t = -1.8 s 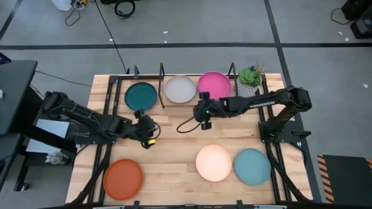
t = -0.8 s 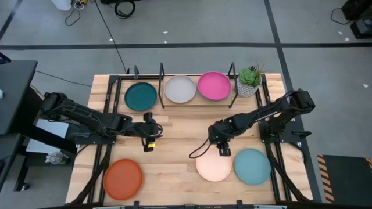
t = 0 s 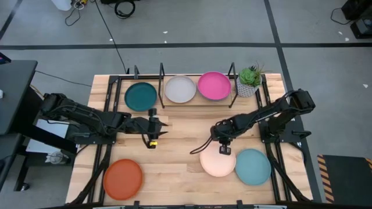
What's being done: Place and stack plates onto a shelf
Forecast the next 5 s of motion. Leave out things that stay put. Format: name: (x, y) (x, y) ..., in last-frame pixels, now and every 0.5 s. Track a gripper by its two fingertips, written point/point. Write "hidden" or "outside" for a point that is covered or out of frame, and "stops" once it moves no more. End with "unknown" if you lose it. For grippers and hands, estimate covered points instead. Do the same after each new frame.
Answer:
pale peach plate: (217, 159) (211, 146) (208, 139) (206, 139) (206, 138) (203, 134) (198, 128) (196, 129) stops
robot's left gripper: (168, 126)/(168, 132) (177, 144)/(174, 148) (185, 137)/(184, 141) (193, 135)/(190, 139) (197, 137)/(196, 138) (195, 140)/(194, 141) (190, 129)/(189, 131) (188, 132)/(187, 134) (188, 133)/(187, 134) (188, 131)/(187, 133) (182, 129)/(181, 136)
robot's right gripper: (221, 142)/(221, 142) (213, 130)/(213, 130) (211, 124)/(211, 124) (208, 125)/(208, 125) (208, 126)/(208, 126) (206, 119)/(206, 116) (208, 137)/(207, 131) (209, 138)/(206, 132) (212, 145)/(209, 139) (209, 140)/(207, 137) (210, 140)/(208, 138)

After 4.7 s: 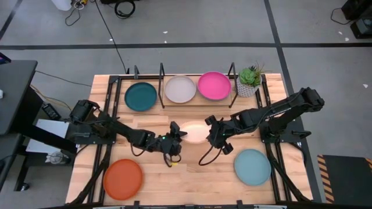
pale peach plate: (195, 132) (194, 127) (186, 107) (180, 90) stops
robot's left gripper: (188, 134)/(187, 137) (173, 129)/(173, 136) (162, 132)/(163, 138) (158, 134)/(160, 140) (157, 133)/(159, 139) (157, 133)/(159, 139) (158, 127)/(161, 133) (159, 126)/(161, 132) (161, 131)/(162, 138) (164, 125)/(165, 131) (171, 116)/(172, 122)
robot's right gripper: (208, 140)/(207, 139) (207, 136)/(206, 134) (194, 116)/(194, 114) (188, 100)/(188, 99) (188, 99)/(187, 96) (189, 101)/(188, 97) (187, 99)/(187, 95) (186, 100)/(186, 96) (197, 120)/(196, 116) (227, 145)/(226, 141) (240, 154)/(239, 150)

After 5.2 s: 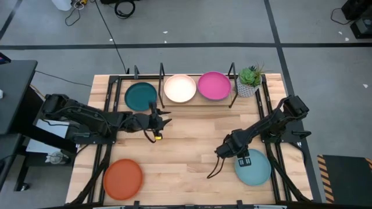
light blue plate: (252, 167) (247, 165) (230, 159) (216, 151) (211, 146) (210, 145) (209, 144) (207, 143) (202, 136) (199, 130) (198, 126)
robot's left gripper: (171, 113)/(172, 119) (174, 123)/(174, 129) (181, 143)/(179, 149) (191, 143)/(189, 148) (196, 141)/(194, 144) (196, 138)/(194, 141) (197, 143)/(194, 145) (195, 147)/(194, 148) (191, 141)/(190, 142) (190, 135)/(190, 137) (189, 132)/(188, 133)
robot's right gripper: (244, 154)/(243, 149) (243, 150)/(243, 150) (226, 143)/(226, 143) (217, 137)/(217, 136) (215, 134)/(215, 134) (214, 134)/(214, 134) (212, 134)/(212, 134) (212, 127)/(212, 125) (209, 130)/(208, 127) (211, 141)/(208, 135) (211, 144)/(208, 136)

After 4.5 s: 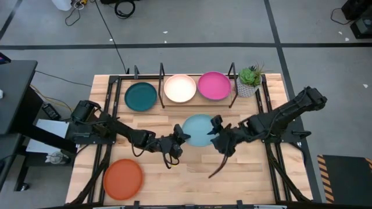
light blue plate: (199, 130) (198, 126) (198, 122) (197, 117) (194, 110) (187, 98) (181, 88) stops
robot's left gripper: (191, 136)/(190, 137) (189, 132)/(188, 133) (190, 130)/(189, 132) (189, 130)/(189, 134) (170, 125)/(172, 133) (155, 119)/(158, 127) (153, 117)/(156, 125) (153, 117)/(156, 125) (153, 117)/(156, 125) (153, 118)/(156, 126) (155, 124)/(157, 132)
robot's right gripper: (211, 141)/(208, 135) (211, 143)/(208, 136) (208, 131)/(205, 127) (205, 129)/(205, 127) (200, 113)/(200, 112) (189, 99)/(188, 97) (187, 94)/(186, 93) (189, 95)/(187, 92) (188, 99)/(186, 95) (194, 99)/(193, 95) (194, 108)/(195, 102)

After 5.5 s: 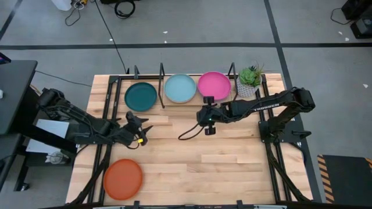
dark teal plate: (141, 96) (141, 96) (141, 96) (141, 96) (141, 95) (140, 91) (140, 87) (163, 87) (183, 104) (192, 110) (197, 112)
robot's left gripper: (150, 120)/(153, 126) (145, 112)/(150, 118) (143, 111)/(148, 115) (143, 109)/(148, 114) (146, 106)/(151, 111) (142, 110)/(144, 113) (146, 104)/(146, 105) (163, 101)/(163, 101) (177, 121)/(177, 122) (185, 127)/(185, 127) (187, 128)/(187, 128)
robot's right gripper: (200, 118)/(199, 113) (199, 122)/(199, 116) (199, 125)/(199, 119) (201, 126)/(201, 120) (200, 126)/(200, 121) (201, 127)/(201, 122) (202, 126)/(202, 121) (207, 123)/(207, 117) (212, 126)/(211, 121) (205, 126)/(204, 119) (205, 120)/(204, 115)

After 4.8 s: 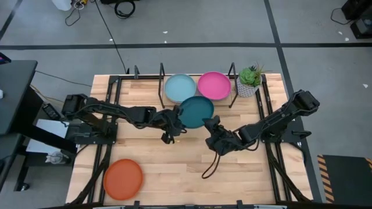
dark teal plate: (196, 112) (198, 111) (205, 109) (210, 97) (216, 85) (214, 88) stops
robot's left gripper: (186, 126)/(186, 127) (189, 123)/(188, 125) (185, 108)/(185, 116) (177, 121)/(177, 127) (171, 125)/(172, 131) (170, 128)/(171, 134) (168, 143)/(168, 150) (152, 164)/(155, 168) (147, 182)/(151, 186) (138, 183)/(143, 186) (141, 187)/(141, 187)
robot's right gripper: (205, 125)/(203, 119) (205, 118)/(204, 115) (209, 117)/(208, 115) (214, 100)/(215, 97) (214, 98)/(214, 94) (209, 100)/(210, 90) (205, 128)/(204, 118) (200, 131)/(198, 122) (195, 134)/(194, 125) (195, 137)/(194, 128) (195, 138)/(194, 129)

